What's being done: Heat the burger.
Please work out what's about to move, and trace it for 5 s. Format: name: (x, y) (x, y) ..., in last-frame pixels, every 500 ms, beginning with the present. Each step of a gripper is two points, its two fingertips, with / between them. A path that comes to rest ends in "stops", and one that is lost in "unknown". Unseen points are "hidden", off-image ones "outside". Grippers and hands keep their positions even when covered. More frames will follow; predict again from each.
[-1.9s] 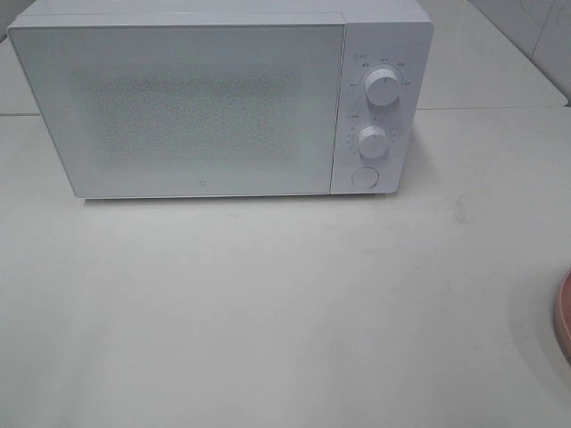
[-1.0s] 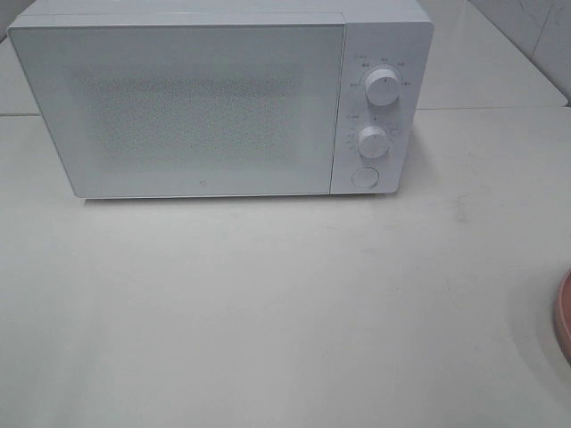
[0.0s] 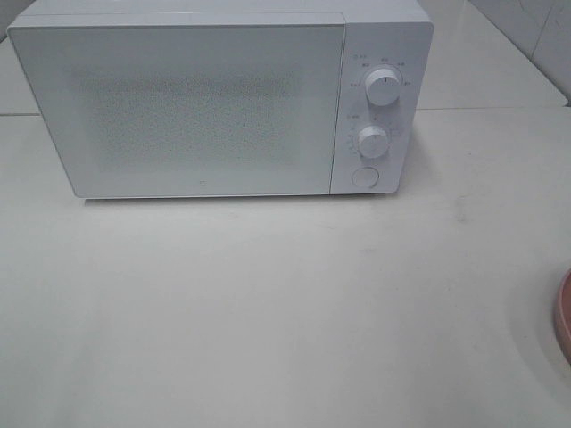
black robot gripper: outside outside outside (558, 75)/(567, 73) (513, 98)/(523, 97) (467, 119)/(476, 119) (418, 149)/(428, 149) (386, 181)/(395, 181) (382, 183)/(390, 184) (398, 178)/(402, 183) (408, 187)/(410, 193)

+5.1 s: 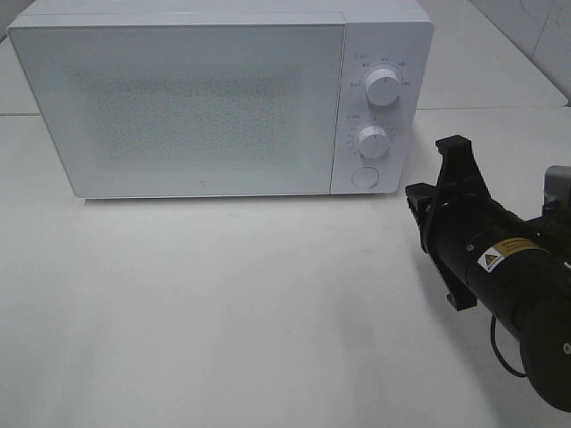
white microwave door: (190, 109) (190, 109) (190, 109) (190, 109) (190, 109) (190, 109) (190, 109) (182, 126) (153, 165) (127, 186) (126, 187)
black robot gripper: (410, 189)/(411, 196) (399, 186)/(400, 193) (388, 183)/(389, 190) (377, 180)/(377, 187) (364, 178)/(365, 185) (363, 176)/(363, 183) (360, 174)/(361, 181) (360, 172)/(361, 179) (360, 172)/(361, 179) (361, 176)/(362, 183) (363, 186)/(364, 193)

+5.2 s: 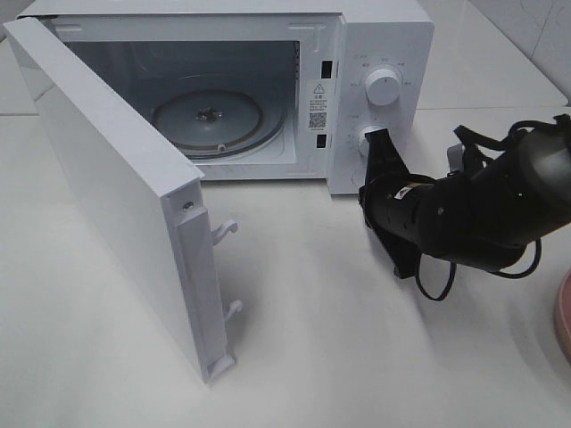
black robot gripper: (364, 190)/(365, 197) (349, 207)/(352, 213) (402, 236)/(410, 237) (451, 263)/(462, 260) (508, 275)/(547, 268) (519, 304)/(568, 292) (517, 338)/(569, 321) (509, 352)/(569, 334) (528, 357)/(569, 341) (549, 353)/(569, 343) (561, 347)/(569, 339)

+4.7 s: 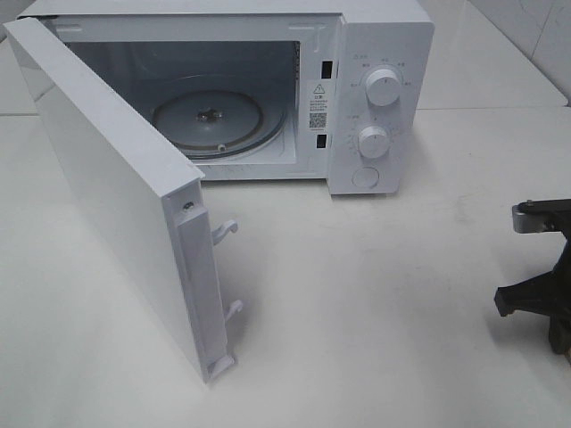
pink plate: (569, 319) hidden hidden hidden hidden (534, 251) (498, 251) (452, 251) (411, 250) (372, 247) (352, 229)
burger: hidden hidden hidden hidden hidden (567, 211) (516, 215) (451, 219) (390, 217) (340, 212) (321, 191)
black robot gripper: (558, 351)/(569, 343) (563, 345)/(569, 336) (568, 338)/(569, 330) (569, 325)/(569, 317) (556, 303)/(558, 293) (520, 281)/(524, 267) (502, 262)/(506, 246) (489, 244)/(492, 227) (450, 233)/(452, 216) (406, 230)/(407, 213) (392, 200)/(393, 183)

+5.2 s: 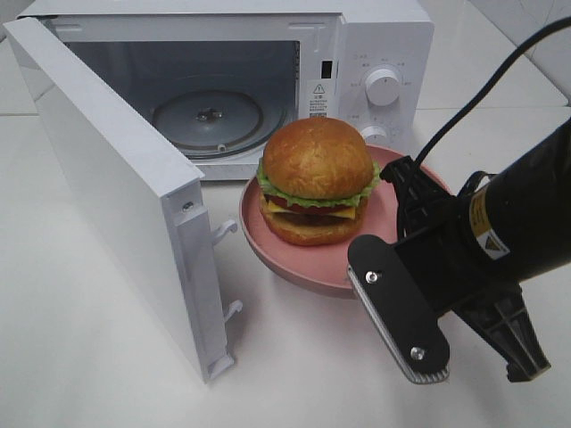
pink plate: (346, 220) (329, 191) (325, 195) (293, 200) (266, 179) (241, 168) (229, 156) (220, 142) (211, 128) (207, 123) (214, 114)
burger: (317, 181) (302, 152) (297, 159) (266, 166) (241, 146) (216, 141) (206, 127) (198, 111) (191, 95) (188, 93) (195, 85)
black robot gripper: (389, 185)/(390, 169) (382, 147)/(382, 129) (376, 149)/(377, 131) (339, 155)/(340, 139) (303, 134)/(304, 118) (272, 124)/(273, 109) (256, 113)/(257, 99) (245, 103)/(246, 89) (233, 92)/(234, 78) stops

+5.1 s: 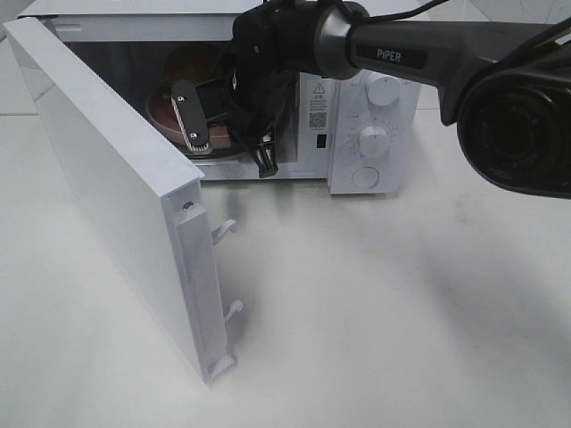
black robot gripper: (230, 92)/(232, 78) (237, 105)/(238, 79) (244, 118)/(244, 80) (264, 129)/(266, 79) (287, 150)/(292, 77) (327, 181)/(335, 90) (388, 217)/(403, 142) (467, 257)/(485, 215) (562, 301)/(569, 281) outside outside

